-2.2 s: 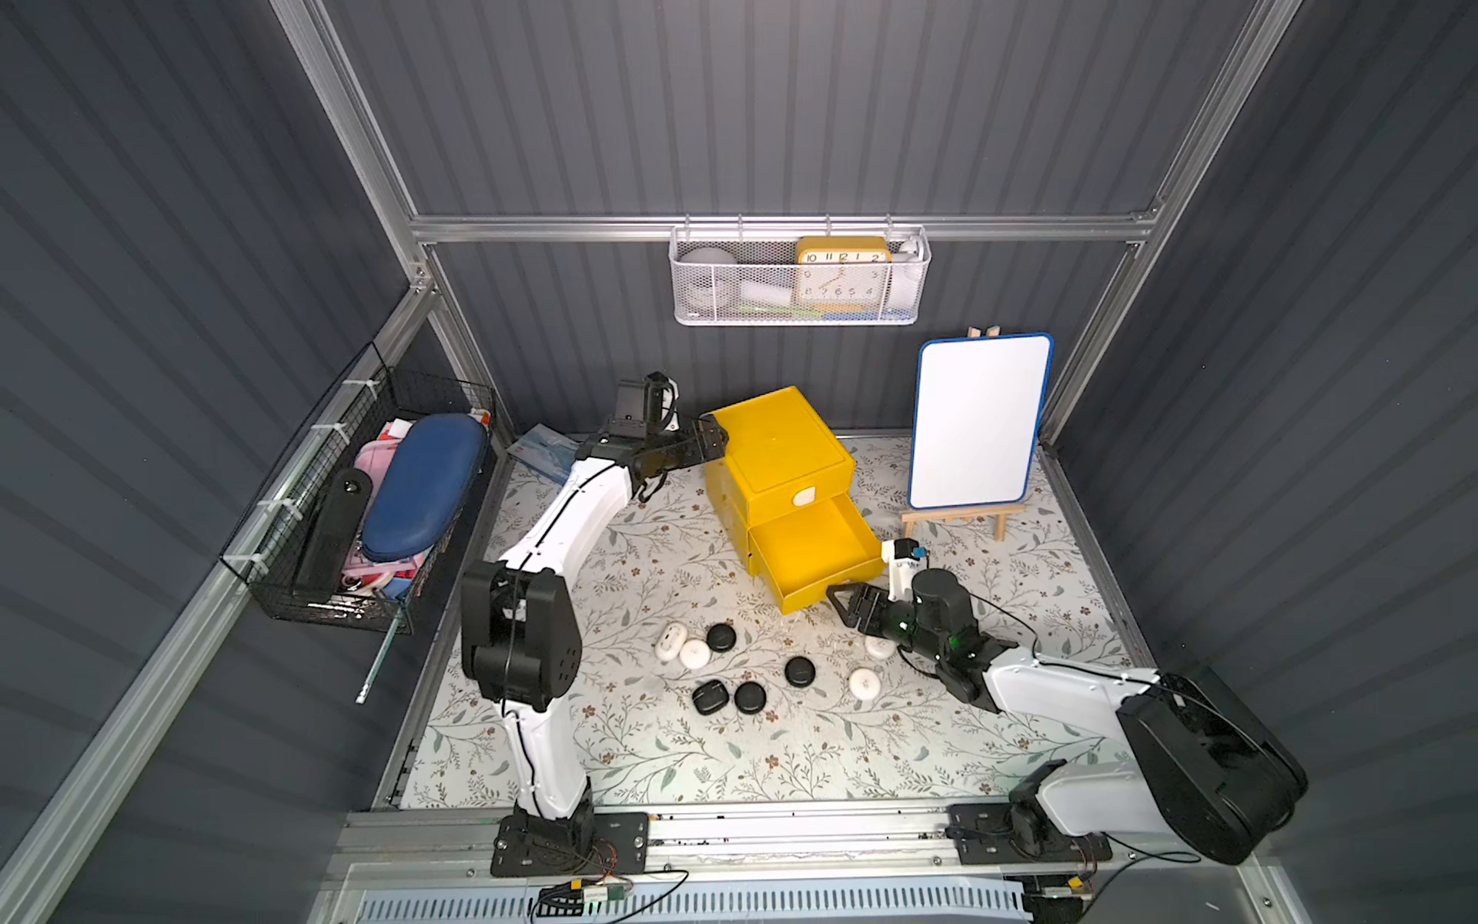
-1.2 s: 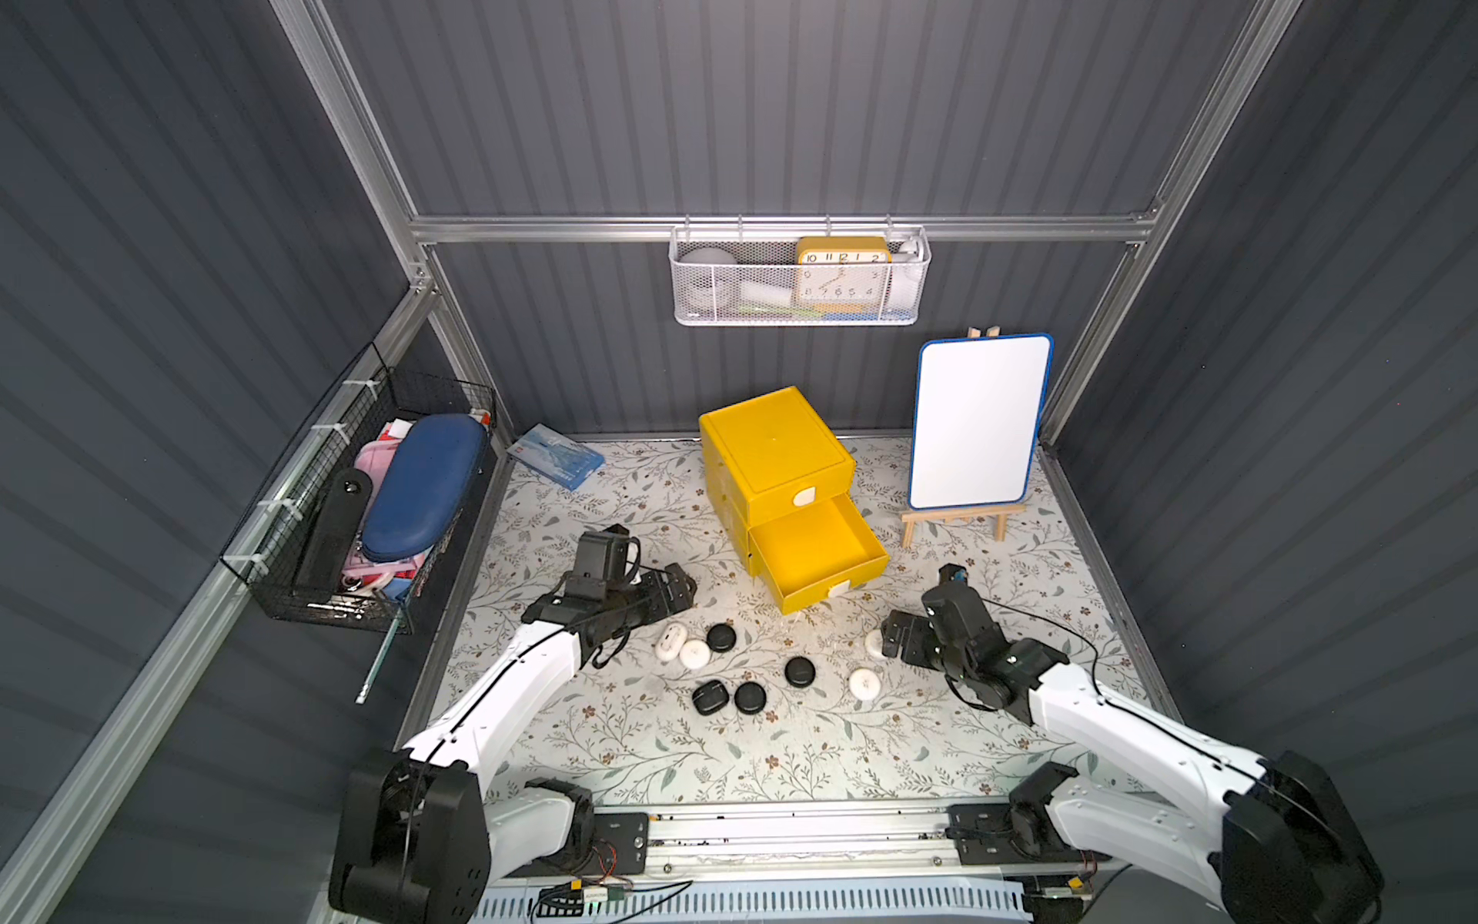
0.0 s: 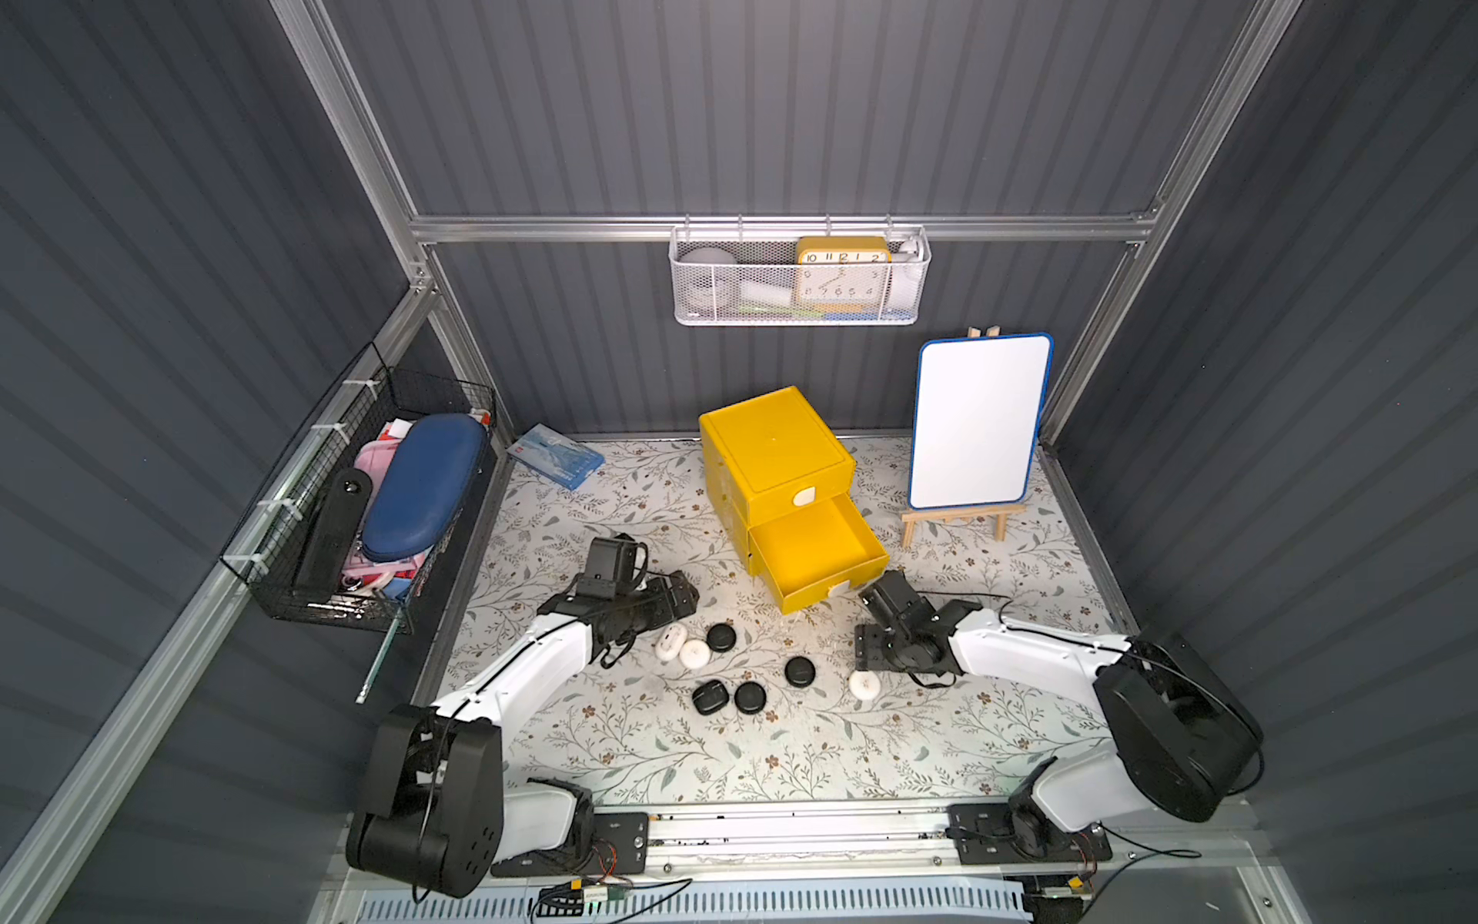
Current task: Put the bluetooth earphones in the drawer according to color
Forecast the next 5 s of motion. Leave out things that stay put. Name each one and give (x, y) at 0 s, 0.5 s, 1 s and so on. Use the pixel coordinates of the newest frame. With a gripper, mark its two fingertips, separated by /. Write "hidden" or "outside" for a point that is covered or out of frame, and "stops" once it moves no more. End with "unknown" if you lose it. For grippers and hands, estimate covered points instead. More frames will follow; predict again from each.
robot's left gripper: (648, 617)/(696, 595) (648, 617)/(696, 595) (646, 617)/(694, 594) (645, 618)/(693, 595) (644, 627)/(692, 604) (655, 645)/(706, 625) (656, 638)/(693, 624) (651, 640)/(686, 628) (656, 650)/(691, 638) (659, 641)/(684, 633) (651, 644)/(675, 637)
robot's right gripper: (858, 644)/(900, 643) (858, 635)/(890, 634) (862, 618)/(892, 617) (856, 564)/(885, 562) (836, 534)/(869, 530) (843, 531)/(886, 527) (864, 560)/(909, 556) (866, 565)/(910, 561) (869, 572)/(912, 568) stops

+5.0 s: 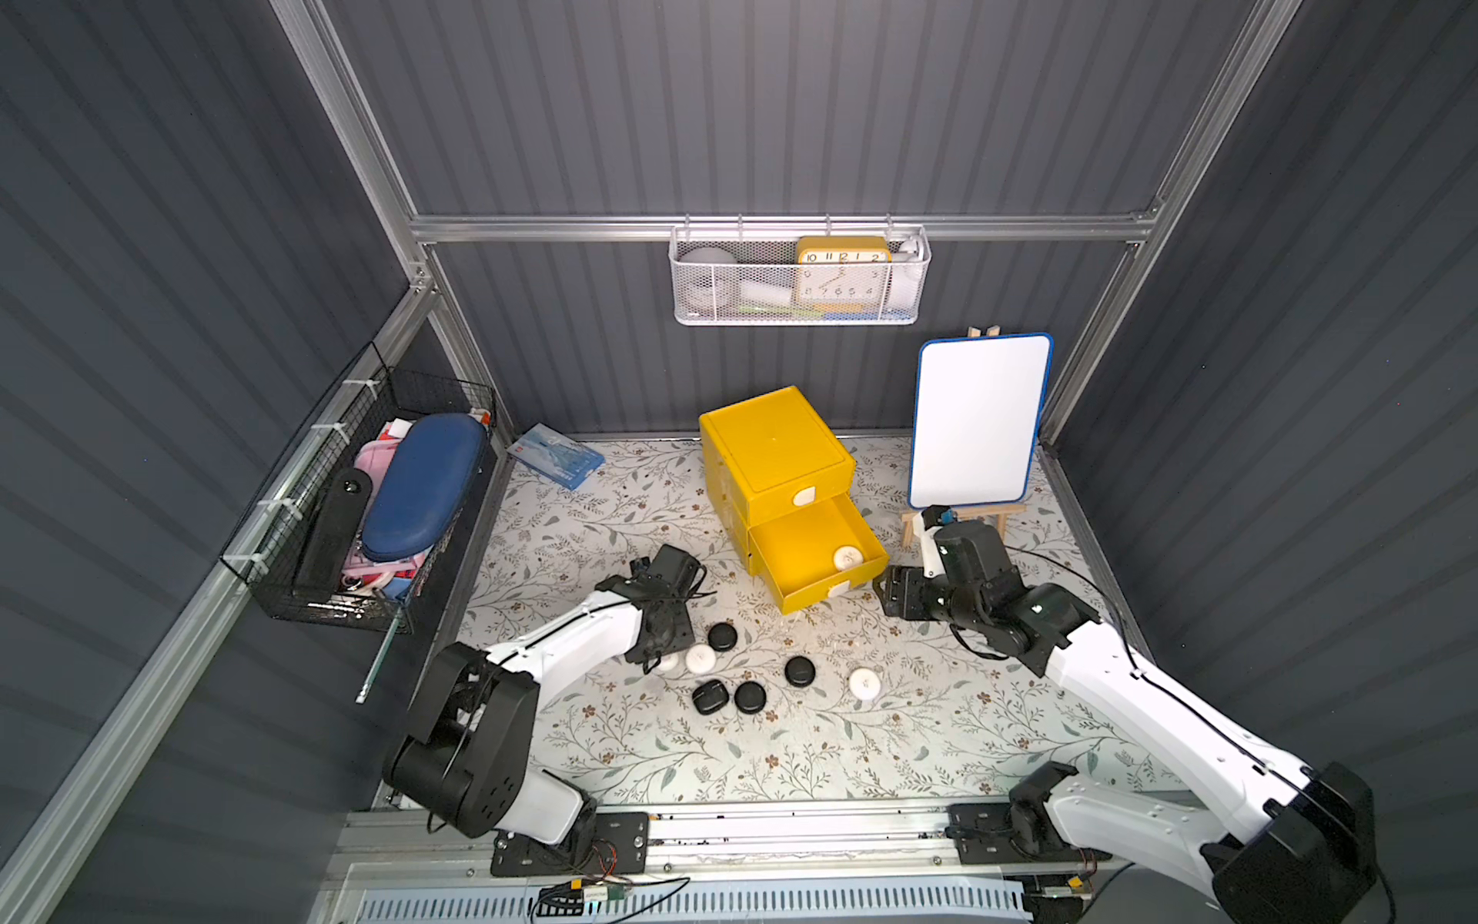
white oval earphone case: (670, 658) (735, 574) (785, 568) (793, 576) stops
robot's left gripper: (651, 644)/(675, 637) (713, 544)/(739, 539) (790, 543)/(817, 544) (762, 549)/(816, 551) (714, 587)/(776, 586) (675, 622)/(732, 610) (682, 626)/(738, 612) (682, 626)/(738, 612) (679, 629)/(735, 615) (677, 632)/(733, 617) (673, 642)/(729, 627)
robot's right gripper: (875, 580)/(915, 578) (878, 587)/(917, 586) (879, 605)/(918, 605) (870, 621)/(909, 623) (856, 650)/(894, 649) (844, 678)/(885, 672) (837, 684)/(877, 675) (842, 684)/(874, 676) (839, 666)/(868, 659) (829, 601)/(858, 594) (816, 540)/(844, 534)

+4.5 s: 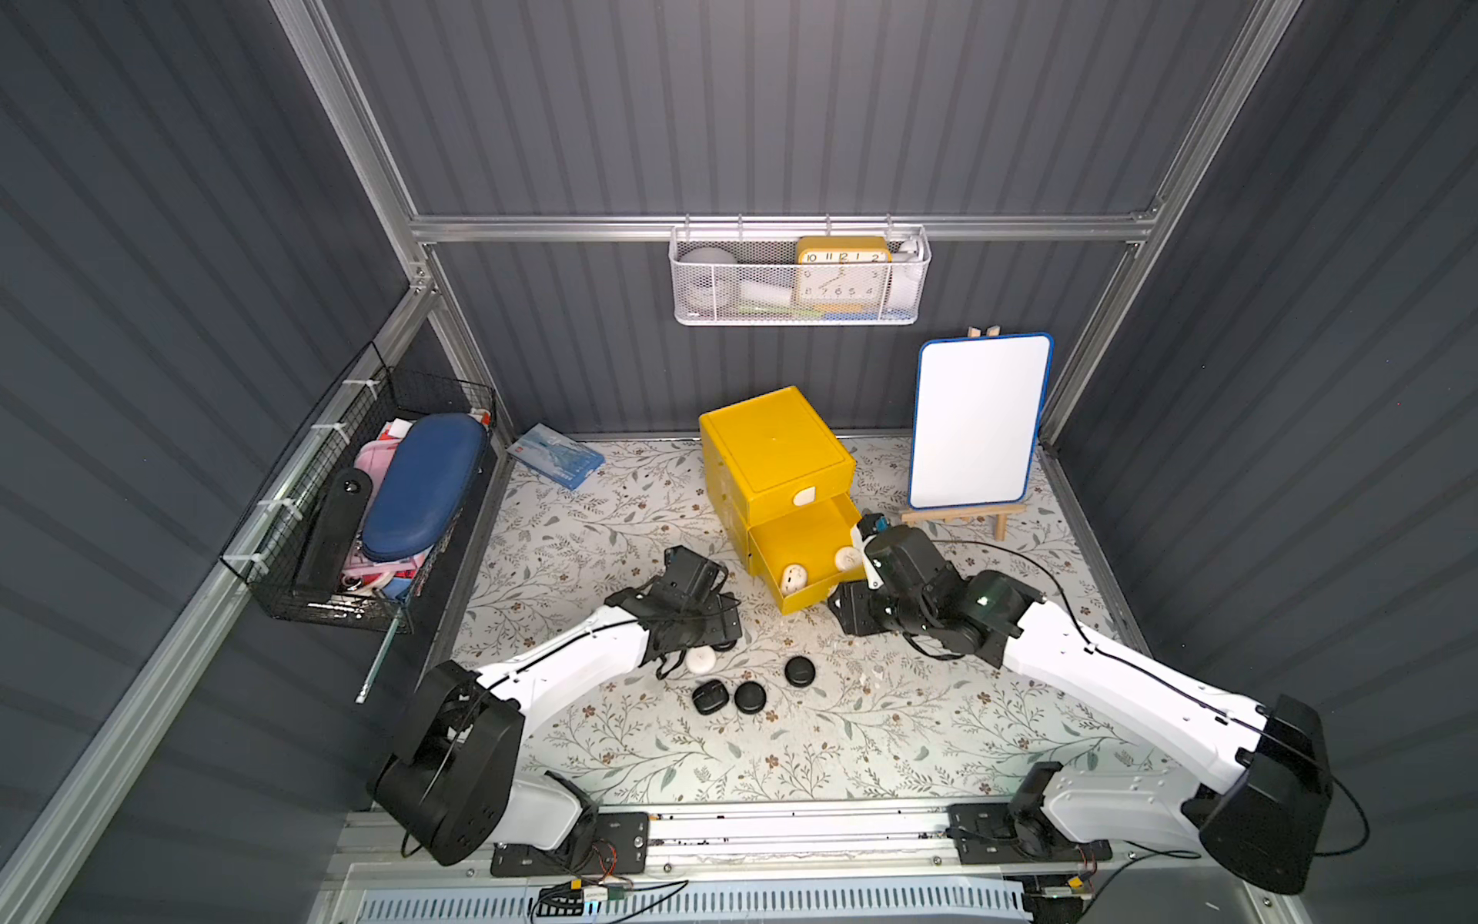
robot's left gripper: (677, 632)/(733, 617) (673, 642)/(729, 627) (674, 655)/(729, 640) (676, 661)/(728, 649) (687, 655)/(726, 648) (689, 666)/(728, 661) (694, 659)/(726, 656) (723, 593)/(756, 590) (763, 534)/(796, 535) (761, 531)/(803, 535) (747, 518)/(808, 522)
robot's right gripper: (829, 601)/(858, 594) (816, 540)/(844, 534) (801, 526)/(838, 517) (824, 529)/(865, 520) (842, 554)/(884, 545) (852, 564)/(894, 556) (861, 567)/(904, 560) (871, 574)/(914, 568) (875, 576)/(918, 570) (876, 579)/(920, 573) (880, 586)/(925, 581)

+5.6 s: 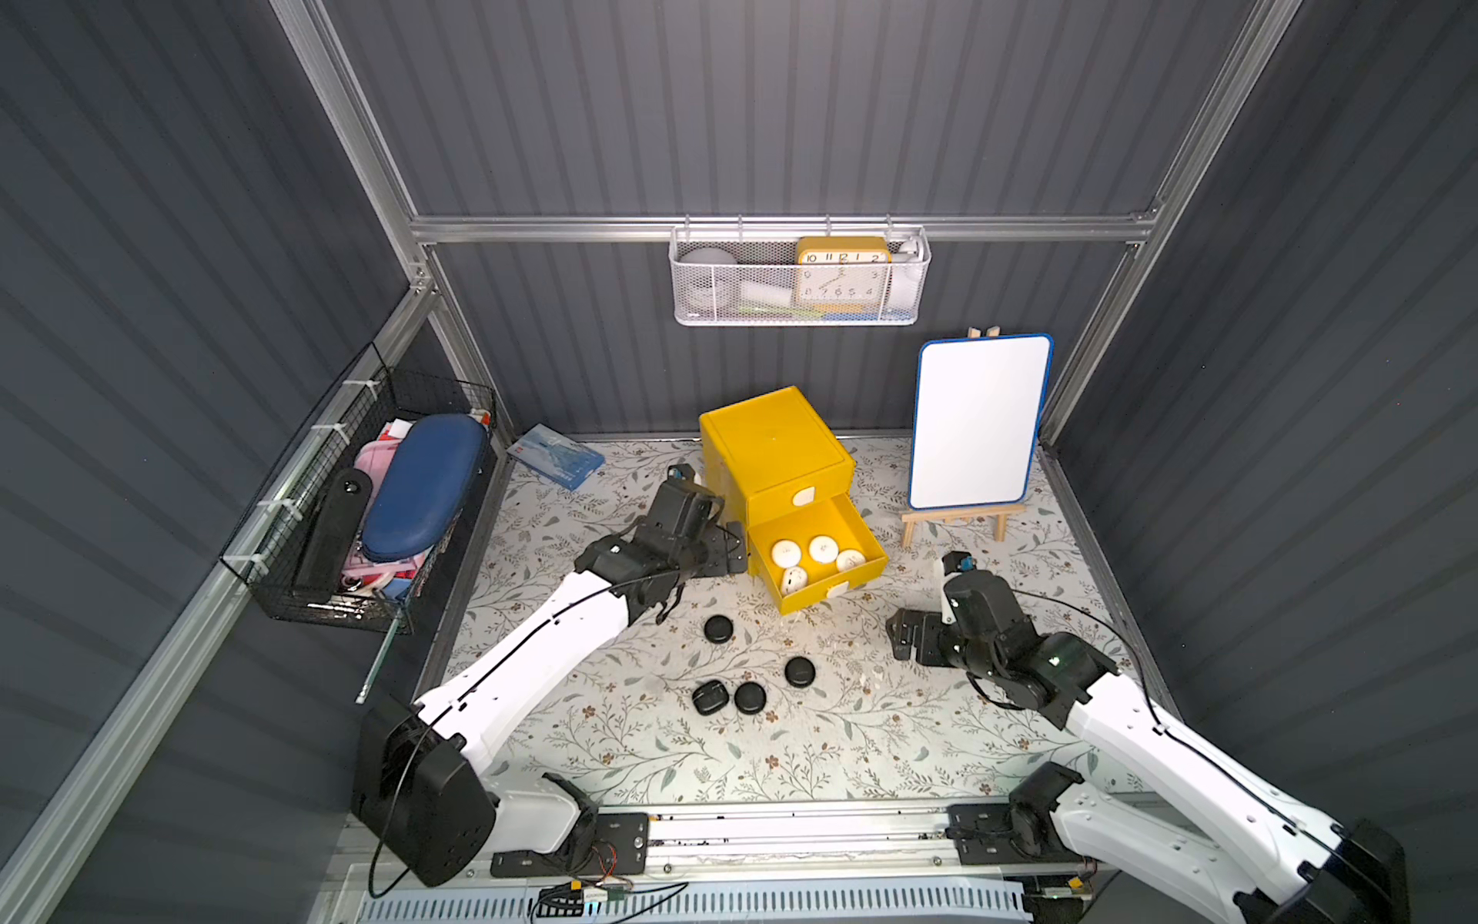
yellow drawer with white tab: (815, 552) (815, 552) (815, 552) (801, 524) (781, 497) (775, 491) stops
robot's left gripper: (680, 545)/(741, 539) (684, 482)/(735, 467) (689, 467)/(736, 452) stops
robot's right gripper: (888, 621)/(942, 621) (871, 616)/(912, 617) (868, 581)/(887, 584) (838, 544)/(849, 549) (818, 522)/(826, 528) (822, 515)/(829, 522) (810, 511)/(815, 516) (813, 538)/(829, 547) (799, 540)/(815, 547) (788, 540)/(801, 546) (787, 537)/(800, 543)

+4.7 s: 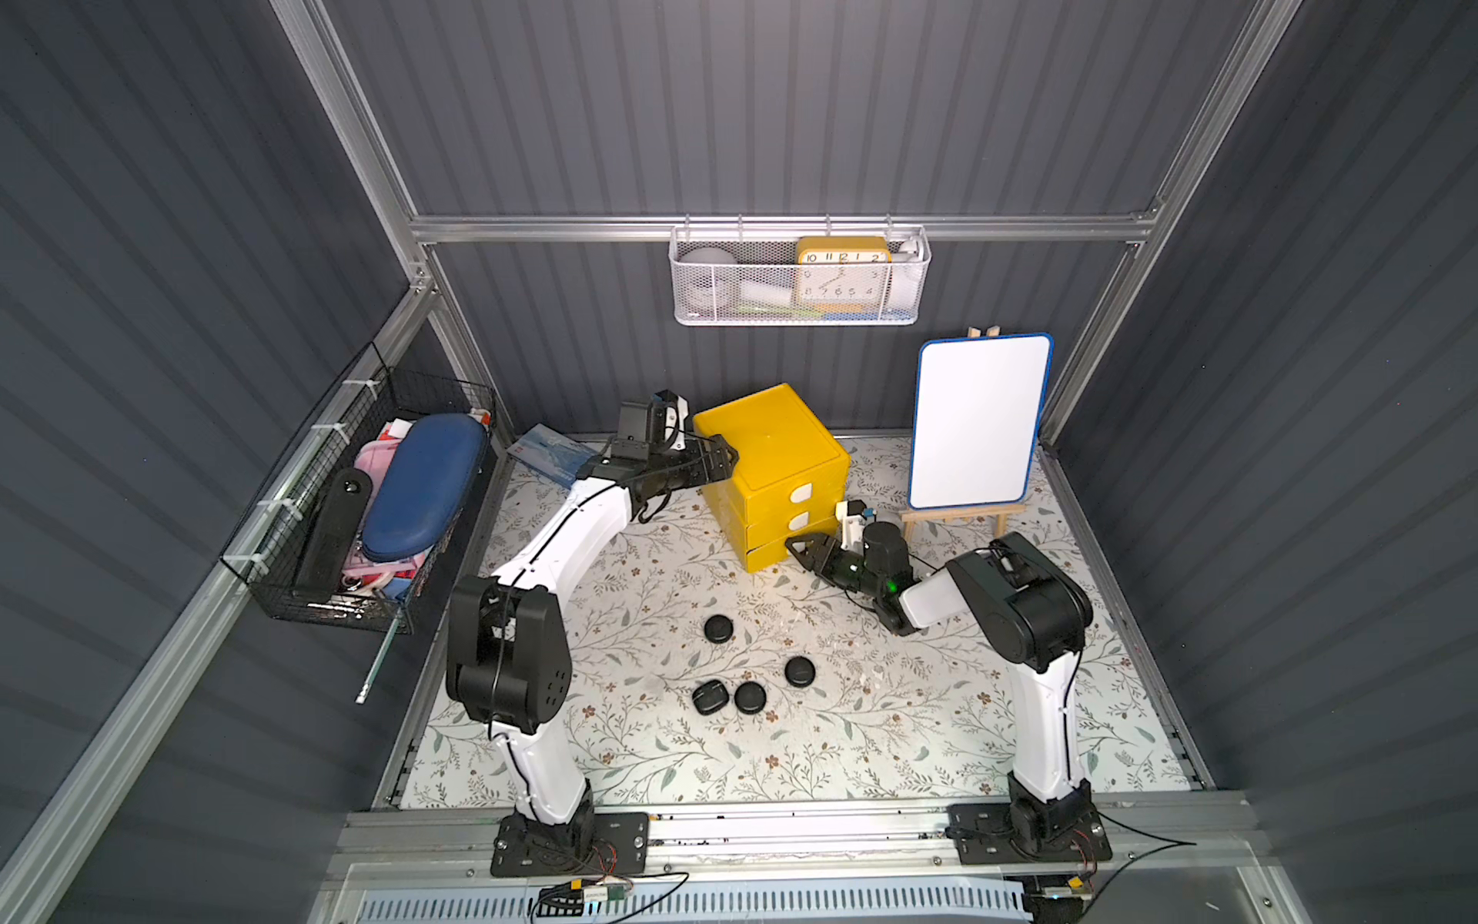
yellow drawer with white tab: (774, 517) (772, 516) (776, 521) (792, 543) (809, 567) stops
robot's left gripper: (690, 470)/(737, 457) (689, 469)/(737, 457) (689, 469)/(737, 457) (689, 470)/(737, 457) (690, 470)/(737, 457) (685, 472)/(733, 460) (660, 486)/(712, 473) (651, 567)/(701, 552) (673, 634)/(723, 618) (675, 652)/(726, 636) (671, 652)/(722, 636)
robot's right gripper: (789, 539)/(801, 545) (787, 535)/(798, 540) (791, 538)/(801, 542) (811, 565)/(821, 569) (830, 593)/(840, 597) (832, 598)/(851, 605) (843, 594)/(877, 597) (889, 614)/(934, 624) (868, 646)/(906, 647) (823, 672)/(865, 657) (791, 681)/(826, 661)

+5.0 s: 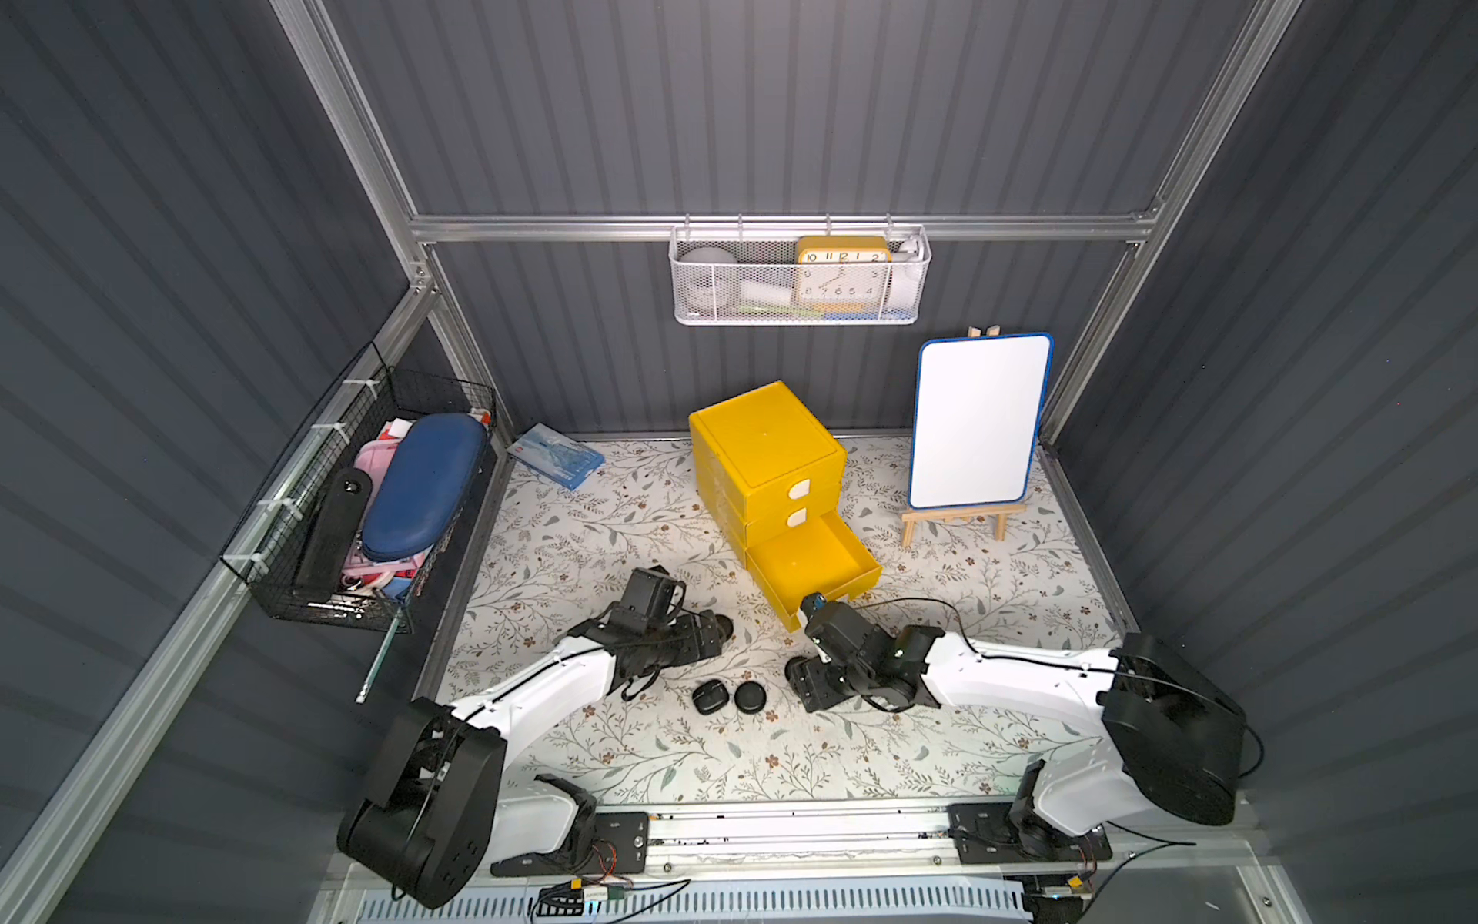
black earphone case: (799, 670) hidden hidden hidden hidden hidden (847, 577) stops
robot's left gripper: (671, 652)/(722, 636) (671, 651)/(722, 635) (671, 651)/(722, 636) (670, 651)/(721, 636) (670, 651)/(721, 635) (675, 634)/(727, 619) (690, 618)/(741, 608) (705, 622)/(745, 622) (705, 625)/(735, 624) (732, 591)/(763, 591) (771, 571)/(802, 574)
robot's right gripper: (791, 681)/(826, 661) (780, 678)/(811, 661) (784, 675)/(809, 662) (791, 639)/(817, 627) (829, 564)/(856, 559) (826, 548)/(861, 543) (849, 556)/(900, 549) (864, 569)/(918, 563) (865, 574)/(919, 568) (868, 577)/(921, 571) (872, 587)/(925, 582)

